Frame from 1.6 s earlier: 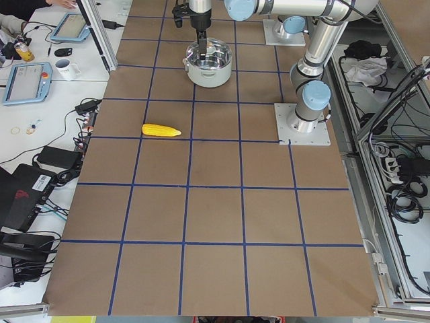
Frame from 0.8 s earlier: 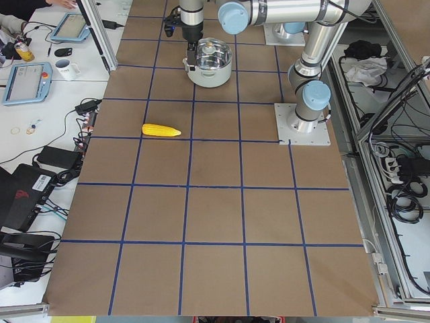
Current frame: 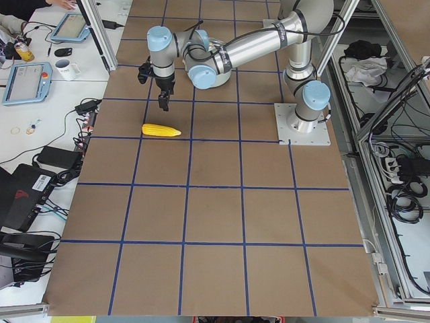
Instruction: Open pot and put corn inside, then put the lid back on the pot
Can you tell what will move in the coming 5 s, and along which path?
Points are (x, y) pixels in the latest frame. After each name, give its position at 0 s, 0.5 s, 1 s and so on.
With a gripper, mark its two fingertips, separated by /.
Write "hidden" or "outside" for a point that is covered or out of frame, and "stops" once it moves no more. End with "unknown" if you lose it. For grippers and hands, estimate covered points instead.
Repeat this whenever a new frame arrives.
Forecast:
yellow corn cob: (161, 131) (161, 131) (161, 130) (160, 129) (160, 128) (161, 121) (164, 104) (167, 87) (171, 76) (175, 67) (180, 57)
glass pot lid: (209, 53) (209, 53) (209, 53) (209, 53) (209, 53) (209, 53) (209, 52) (209, 52) (209, 44) (209, 35) (210, 30)
robot's left gripper: (167, 111)/(171, 96) (158, 125)/(165, 110) (159, 134)/(165, 119) (162, 138)/(167, 124) (164, 137)/(166, 129) (165, 130)/(166, 123) (170, 112)/(171, 106) (172, 93)/(172, 88) (175, 78)/(175, 73) (179, 70)/(178, 65) (183, 63)/(183, 59)
robot's right gripper: outside (204, 12)/(204, 3) (209, 33)/(211, 23) (211, 38)/(212, 27) (211, 40)/(213, 30) (207, 47)/(209, 36) (207, 51)/(209, 42) (208, 52)/(209, 45) (208, 51)/(209, 46) (207, 45)/(208, 40) (206, 21)/(207, 16)

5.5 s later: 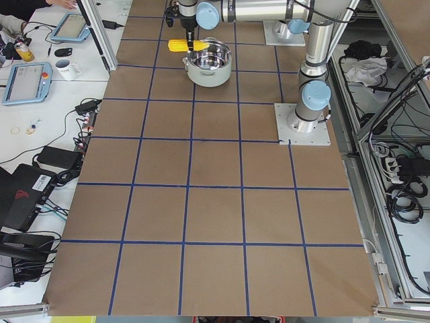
yellow corn cob: (187, 46) (197, 46) (206, 47) (206, 50) (207, 56) (209, 62) stops
robot's left gripper: (192, 50)/(192, 45) (205, 47)/(205, 43) (211, 53)/(210, 49) (208, 54)/(208, 50) (208, 54)/(208, 42) (199, 51)/(199, 39) (187, 65)/(186, 52) (185, 67)/(184, 53) (184, 70)/(183, 58) stops

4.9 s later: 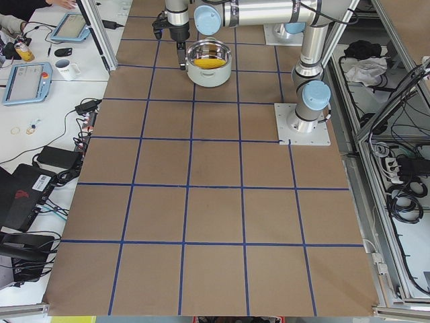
glass pot lid: hidden hidden hidden (211, 33) (209, 45) (208, 51) stops
robot's right gripper: outside outside (211, 2)/outside (210, 38)/(210, 32) (208, 50)/(208, 44) stops

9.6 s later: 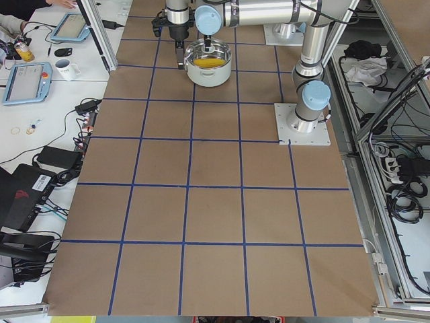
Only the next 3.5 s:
robot's right gripper: (208, 52)/(207, 46) (207, 52)/(207, 46) (208, 52)/(206, 42) (211, 30)/(210, 19) outside outside outside outside

